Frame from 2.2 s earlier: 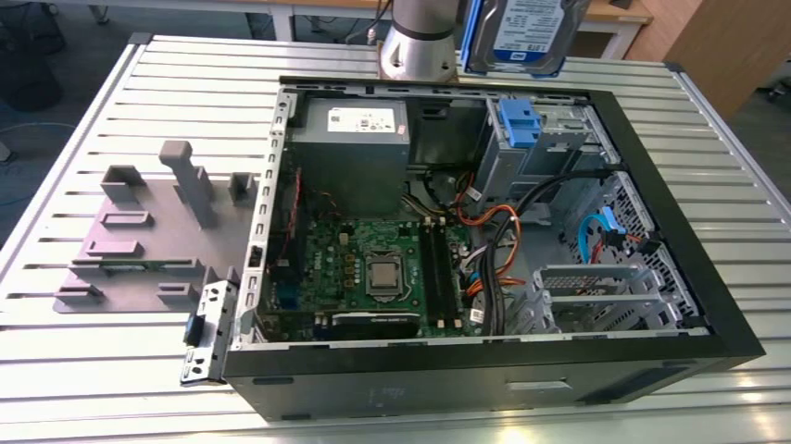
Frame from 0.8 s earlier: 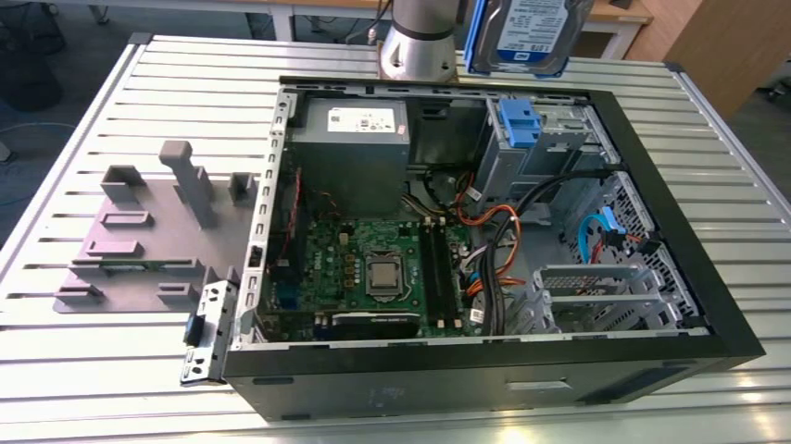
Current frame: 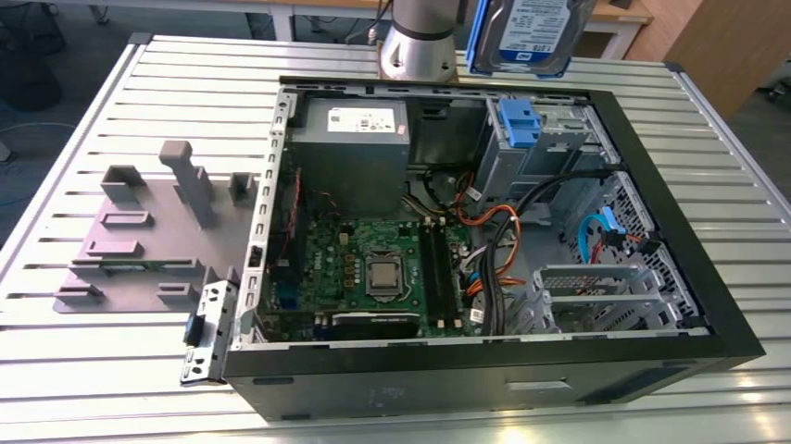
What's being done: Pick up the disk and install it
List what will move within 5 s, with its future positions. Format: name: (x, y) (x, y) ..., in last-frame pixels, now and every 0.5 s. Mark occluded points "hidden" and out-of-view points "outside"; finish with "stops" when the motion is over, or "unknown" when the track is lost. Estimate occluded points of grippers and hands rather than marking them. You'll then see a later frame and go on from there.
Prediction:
hard drive in blue caddy: (530, 31) (532, 31) (534, 31) (535, 31) (537, 31) (539, 31) (540, 31) (542, 31) stops

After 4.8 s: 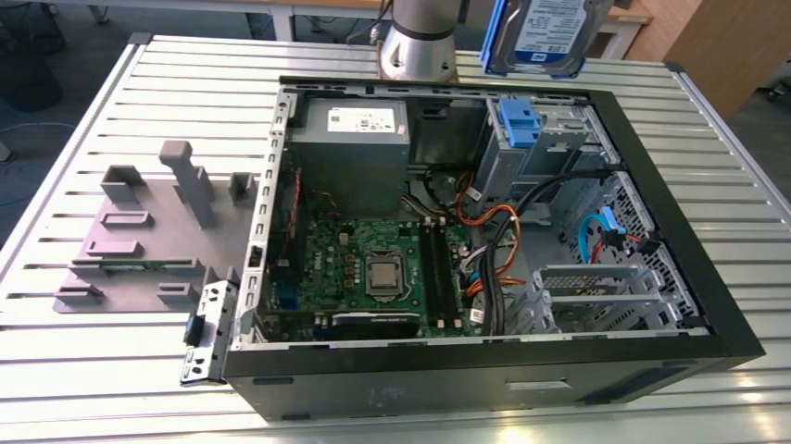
hard drive in blue caddy: (546, 31) (548, 31) (550, 32) (551, 32) (553, 32) (555, 32) (556, 32) (558, 32) stops

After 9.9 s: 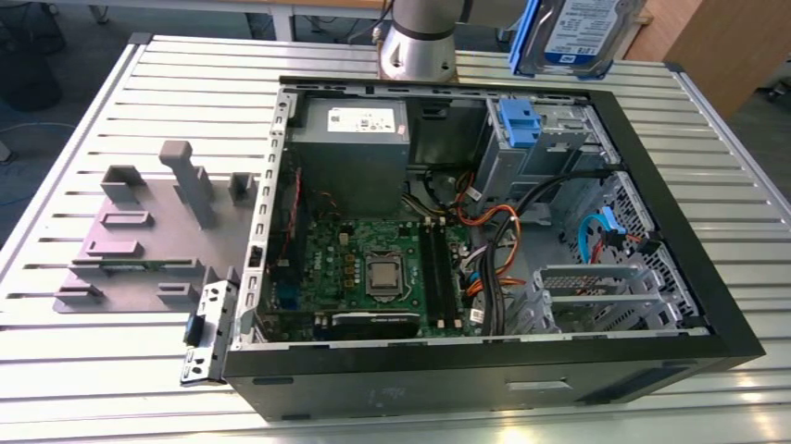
hard drive in blue caddy: (578, 32) (580, 33) (582, 33) (583, 33) (585, 33) (587, 33) (589, 33) stops

